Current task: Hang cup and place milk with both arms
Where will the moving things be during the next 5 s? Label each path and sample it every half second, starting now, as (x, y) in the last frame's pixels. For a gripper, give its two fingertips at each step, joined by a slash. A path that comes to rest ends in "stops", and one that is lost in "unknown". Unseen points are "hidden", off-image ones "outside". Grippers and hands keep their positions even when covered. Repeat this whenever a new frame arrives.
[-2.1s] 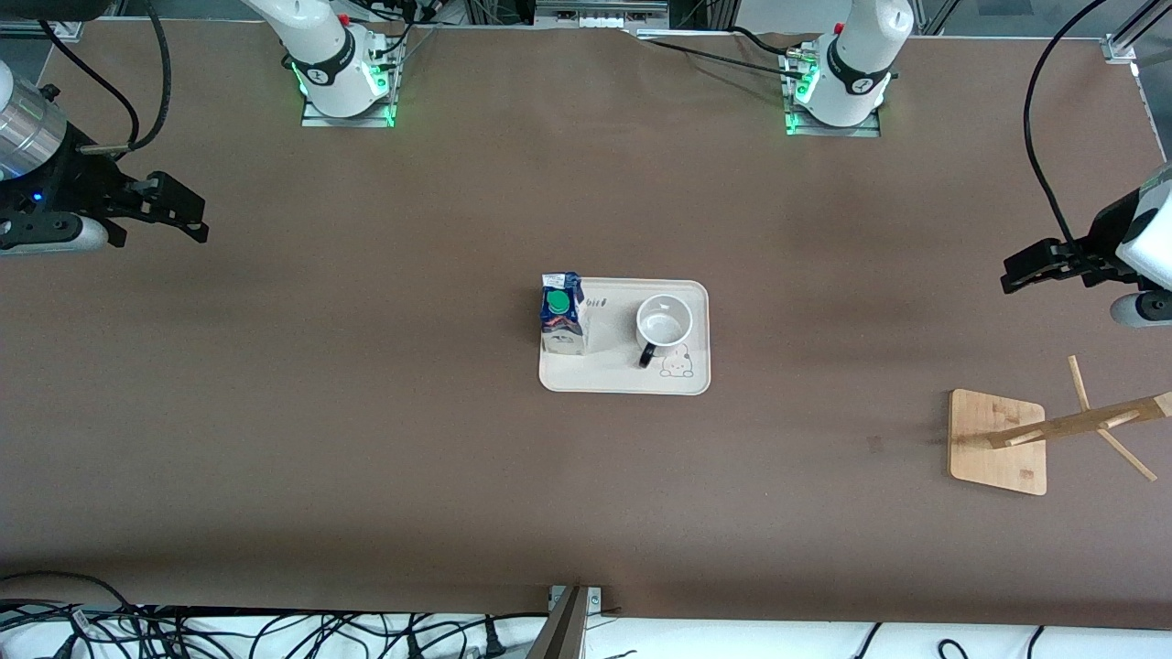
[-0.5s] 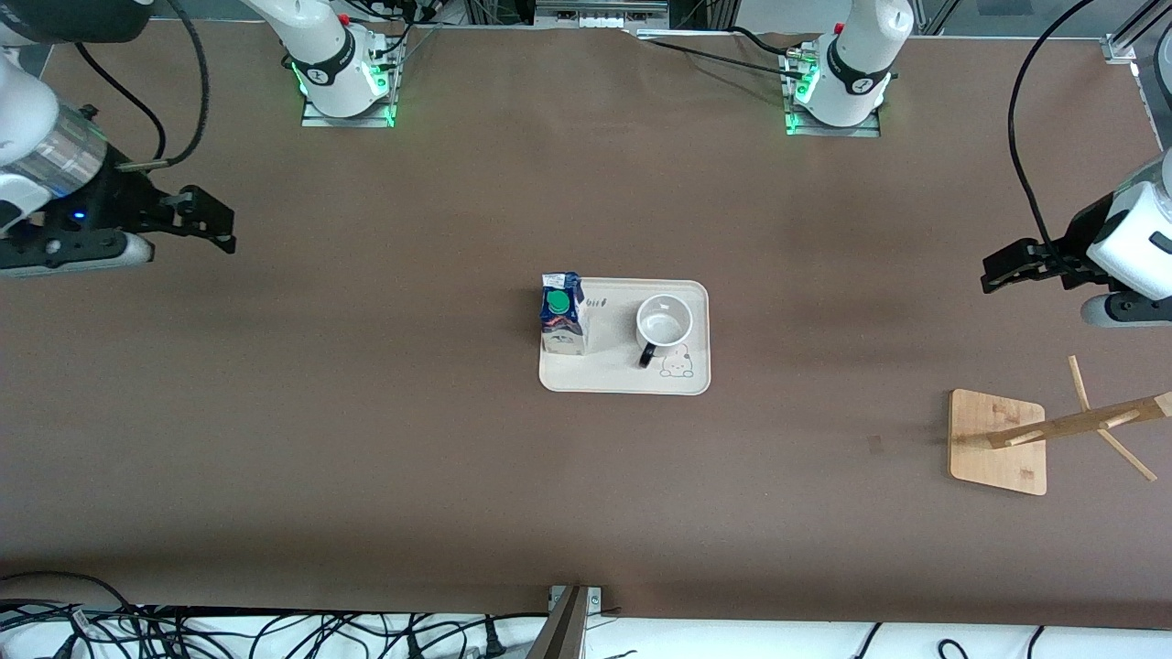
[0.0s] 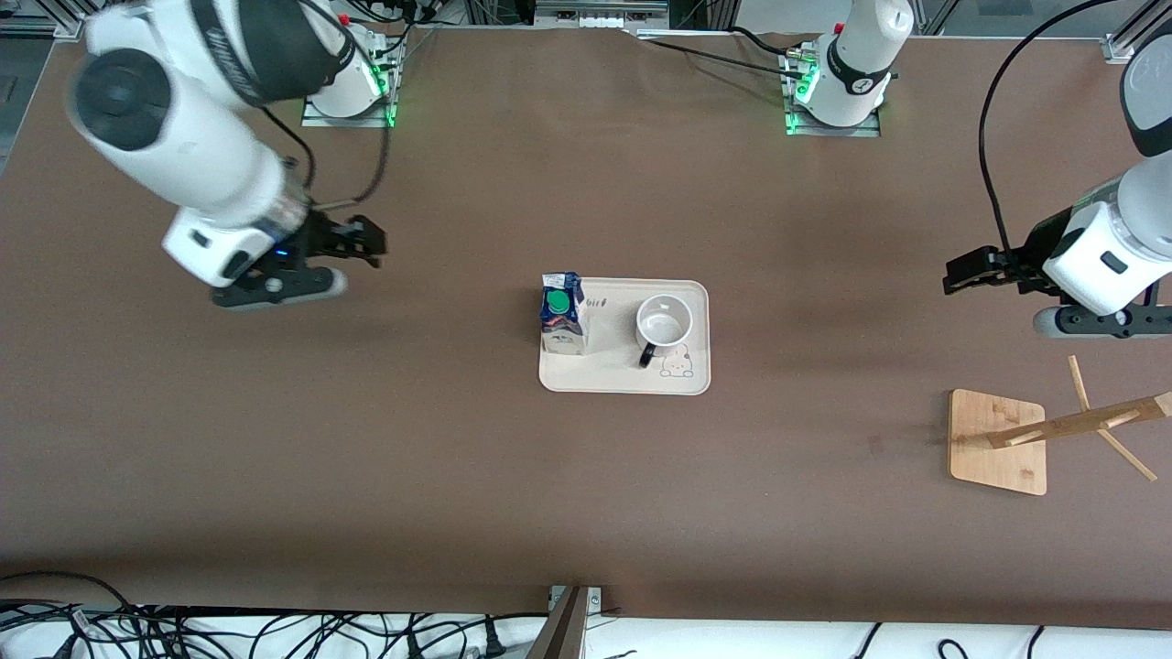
blue and white milk carton: (562, 313) (562, 313) (562, 313) (562, 313) (556, 314) (497, 320) (406, 329) (362, 334) (332, 337) (328, 332) (326, 329)
robot's left gripper: (950, 285)/(1020, 283) (929, 290)/(997, 290) (912, 297)/(977, 296) (902, 298)/(965, 299) (843, 294)/(906, 301) (842, 296)/(902, 302) (811, 296)/(869, 303) (739, 289)/(793, 299) (675, 283)/(726, 300) (624, 292)/(672, 309) (620, 295)/(667, 310)
robot's right gripper: (308, 272)/(374, 263) (470, 278)/(531, 278) (525, 288)/(582, 293) (535, 291)/(588, 296) (547, 298)/(573, 300) (494, 294)/(521, 296) (341, 318)/(369, 315) (291, 322)/(316, 318) (298, 320)/(330, 315) (274, 322)/(329, 313) (183, 293)/(250, 283)

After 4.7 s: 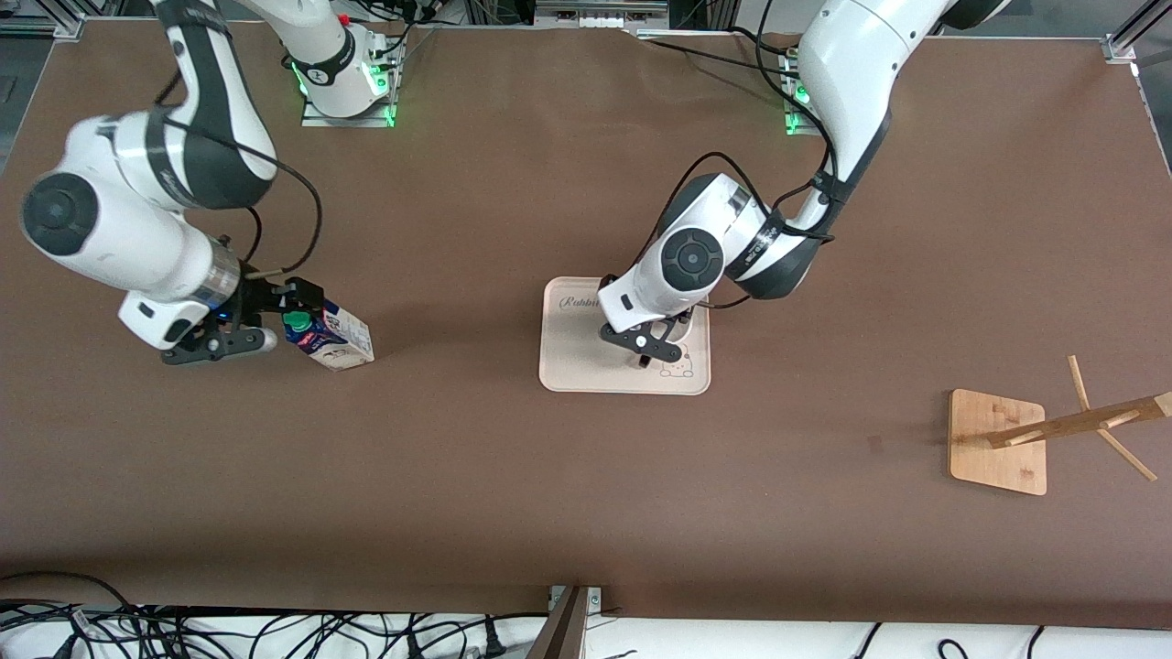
white smiley mug with black handle: (663, 324) (663, 324) (663, 324) (663, 324) (678, 326) (733, 334) (866, 365) (964, 376) (1015, 383) (1037, 389) (1059, 396)
robot's left gripper: (620, 294)/(668, 309) (620, 297)/(666, 312) (624, 303)/(657, 313) (641, 312)/(644, 313) (639, 317)/(642, 318) (715, 315)/(720, 316) (842, 355)/(847, 354) (948, 375)/(952, 374) (996, 380)/(1000, 379) (1036, 387)/(1040, 386) (1041, 398)/(1044, 397)
robot's right gripper: (260, 322)/(317, 312) (139, 269)/(210, 259) (110, 244)/(185, 236) (107, 251)/(183, 243) stops

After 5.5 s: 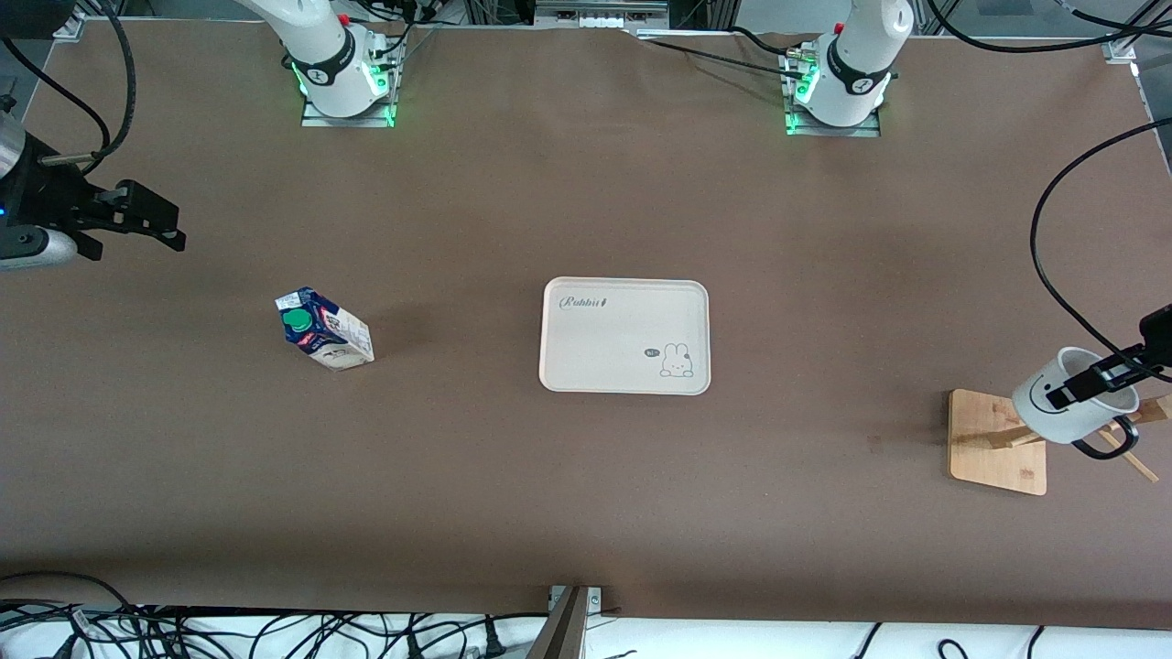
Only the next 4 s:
white smiley mug with black handle: (1073, 399) (1073, 392) (1085, 421) (1085, 437) (1075, 422) (1077, 430) stops
robot's left gripper: (1057, 400)/(1060, 399) (1057, 395)/(1060, 394) (1062, 383)/(1070, 381) (1039, 338)/(1084, 335) (984, 305)/(1055, 306) (978, 253)/(1062, 259) (999, 258)/(1080, 261) (1023, 241)/(1102, 242) (1018, 244)/(1098, 244)

